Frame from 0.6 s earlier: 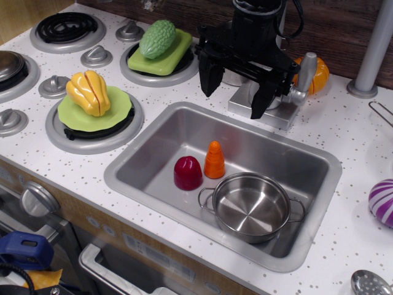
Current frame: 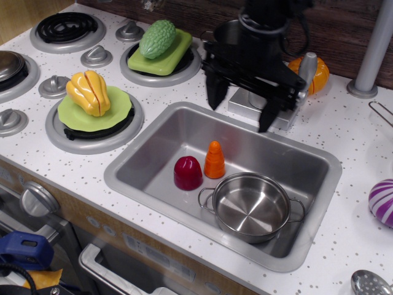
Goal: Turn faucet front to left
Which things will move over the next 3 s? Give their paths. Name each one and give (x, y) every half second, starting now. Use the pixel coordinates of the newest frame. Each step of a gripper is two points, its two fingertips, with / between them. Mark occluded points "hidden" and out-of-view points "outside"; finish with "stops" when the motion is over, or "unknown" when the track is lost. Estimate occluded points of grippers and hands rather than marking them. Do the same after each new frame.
silver faucet spout: (265, 32) (265, 32) (265, 32) (259, 31) (247, 28) (243, 25) (241, 23)
black robot gripper: (214, 109)/(261, 132) (235, 101)/(281, 126) (257, 93)/(302, 120) (252, 81)/(292, 107) (231, 71)/(266, 94) (215, 66)/(245, 89) (204, 60)/(231, 81)

